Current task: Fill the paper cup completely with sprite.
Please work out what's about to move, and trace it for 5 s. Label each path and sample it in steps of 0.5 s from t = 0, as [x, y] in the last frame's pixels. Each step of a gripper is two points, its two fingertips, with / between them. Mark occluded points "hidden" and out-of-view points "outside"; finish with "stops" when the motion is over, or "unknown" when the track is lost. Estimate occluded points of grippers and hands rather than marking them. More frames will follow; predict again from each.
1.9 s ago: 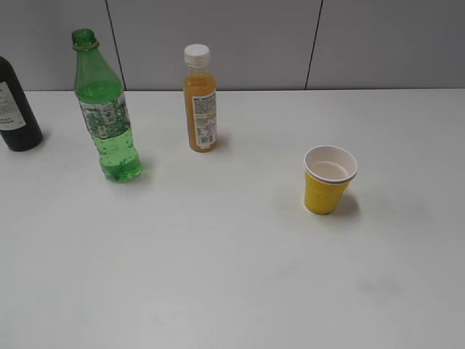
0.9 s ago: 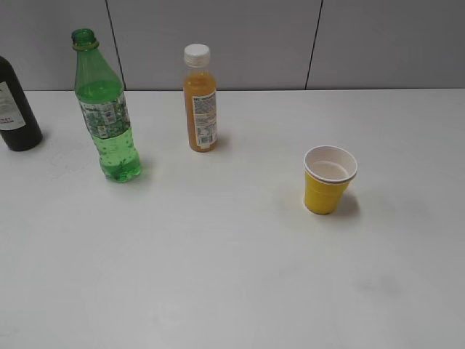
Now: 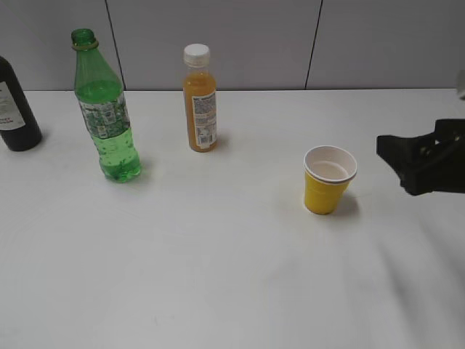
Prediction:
yellow paper cup: [328, 179] [328, 179] [328, 179] [328, 179] [328, 179] [328, 179] [328, 179] [328, 179] [329, 178] [322, 166] [267, 157]
robot's right gripper: [395, 127]/[449, 120] [384, 171]/[436, 161] [344, 237]/[389, 224] [326, 210]/[370, 199] [315, 196]/[357, 187] [308, 195]/[348, 187] [302, 190]/[340, 183] [301, 184]/[335, 178] [306, 184]/[332, 179] [300, 174]/[326, 168] [240, 167]/[260, 148]

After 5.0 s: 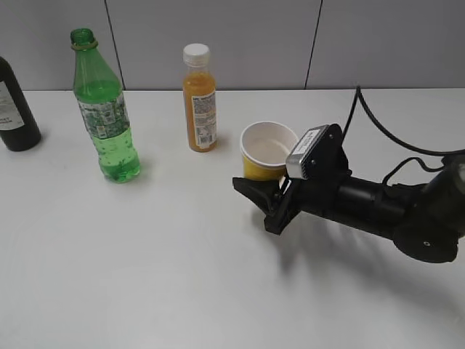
yellow paper cup: [267, 157] [247, 161] [212, 180] [198, 198] [198, 205] stops
robot's right gripper: [240, 167]/[260, 148] [215, 175]/[230, 153] [190, 197]/[202, 173] [169, 216]/[179, 192] [171, 226]/[182, 198] [172, 227]/[185, 193] [197, 228]/[210, 195] [241, 191]/[258, 161] [313, 106]/[344, 80] [426, 52]/outside outside

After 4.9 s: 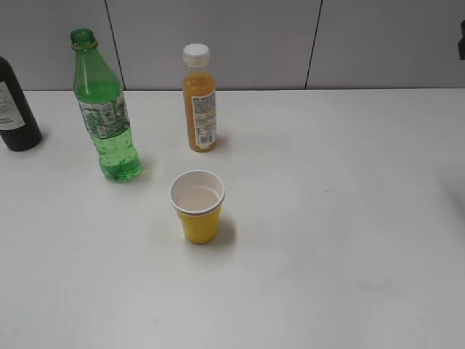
robot's right gripper: [463, 44]/outside outside outside outside outside stops

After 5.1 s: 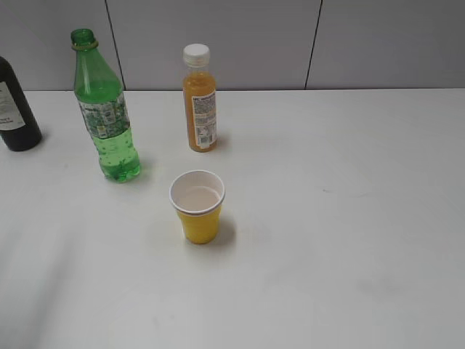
green sprite bottle: [105, 112] [105, 112] [105, 112] [105, 112] [105, 112] [105, 112] [103, 112] [102, 111] [92, 111] [70, 111] [49, 111]
robot's left gripper: outside outside/[34, 52] [29, 91]/[72, 97] [62, 116]/[105, 124] [77, 139]/[118, 148] [98, 112]/[136, 121] [110, 113]/[145, 122] [116, 113]/[140, 119] [91, 110]/[118, 116] [22, 95]/[57, 99] [30, 111]/[69, 117]

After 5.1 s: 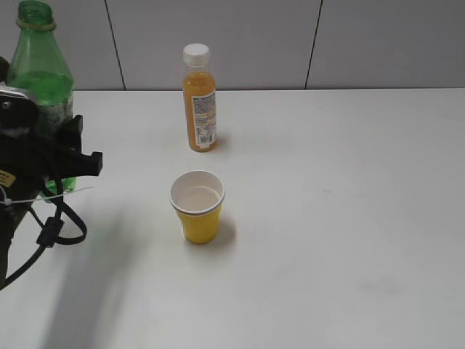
green sprite bottle: [45, 111] [40, 122] [44, 130] [53, 139] [55, 140] [56, 142] [61, 146] [68, 153] [72, 153] stops
robot's left gripper: [38, 115]/[78, 122] [31, 125]/[71, 134] [33, 120]/[71, 138] [41, 115]/[74, 139] [42, 114]/[74, 140] [39, 115]/[69, 141] [44, 117]/[71, 145] [56, 128]/[75, 157] [64, 126]/[78, 156] stops

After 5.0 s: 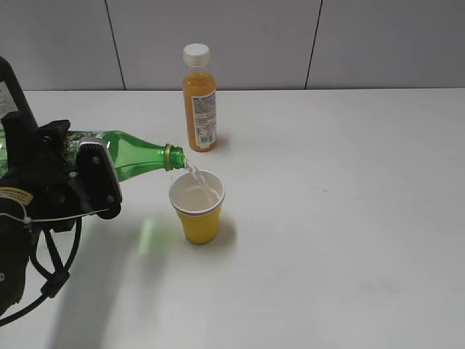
green sprite bottle: [72, 155] [70, 154] [69, 153] [68, 153] [68, 153] [69, 152] [68, 149] [63, 144] [59, 119] [69, 102] [78, 96]
robot's left gripper: [64, 126]/[75, 157] [60, 127]/[70, 158] [56, 126]/[66, 157] [56, 126]/[64, 157] [56, 126]/[64, 157] [56, 125]/[64, 156] [61, 123]/[74, 154] [58, 125]/[87, 149] [54, 127]/[91, 136] [66, 106]/[99, 107] [87, 103]/[117, 105]

